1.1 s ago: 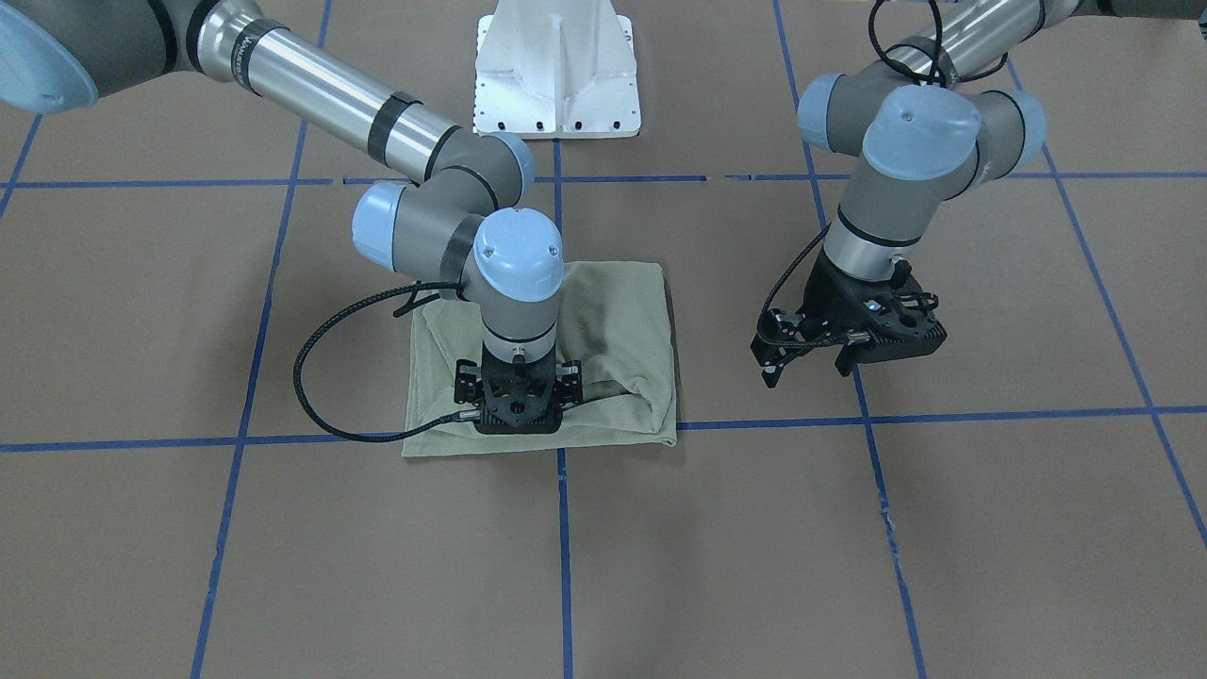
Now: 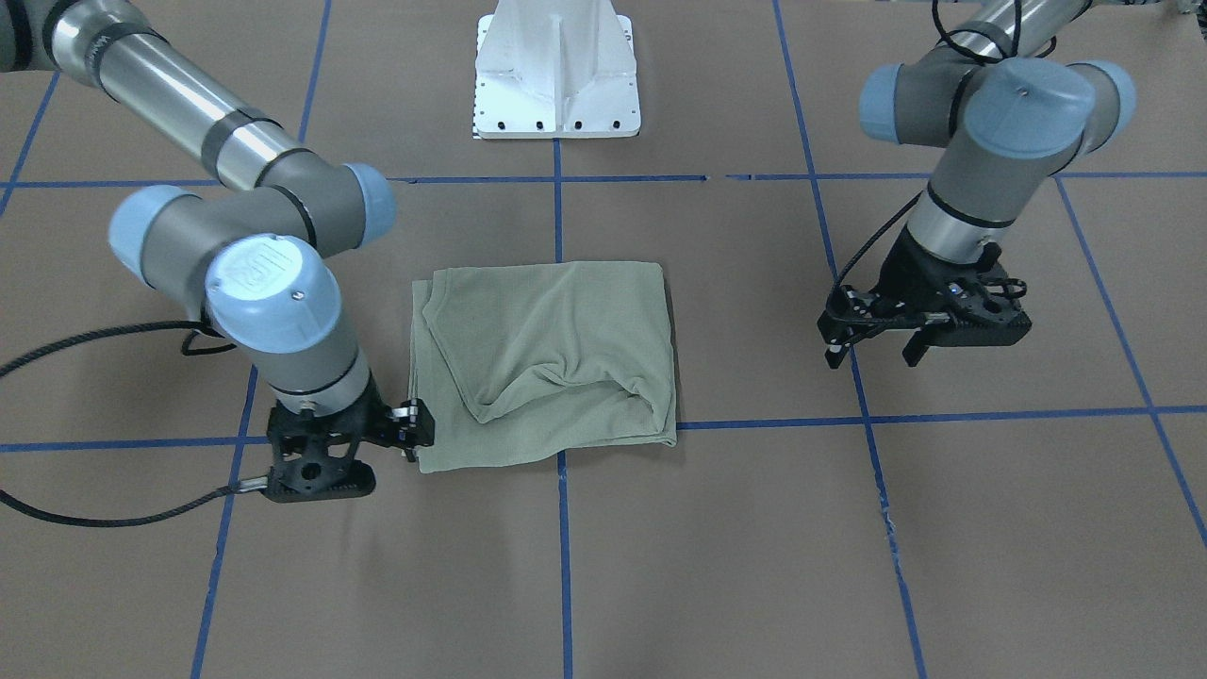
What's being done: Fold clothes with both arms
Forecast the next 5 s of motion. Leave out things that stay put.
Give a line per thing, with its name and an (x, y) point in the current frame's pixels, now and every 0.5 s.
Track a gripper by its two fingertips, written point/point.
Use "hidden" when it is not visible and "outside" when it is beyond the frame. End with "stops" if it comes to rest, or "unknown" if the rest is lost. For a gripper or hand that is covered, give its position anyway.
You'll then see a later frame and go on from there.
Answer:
robot's left gripper: (878, 370)/(808, 373) (1069, 326)/(989, 315) outside/(1193, 269) outside outside outside outside outside outside outside outside
robot's right gripper: (438, 470)/(359, 474) (244, 382)/(151, 394) outside outside outside outside outside outside stops

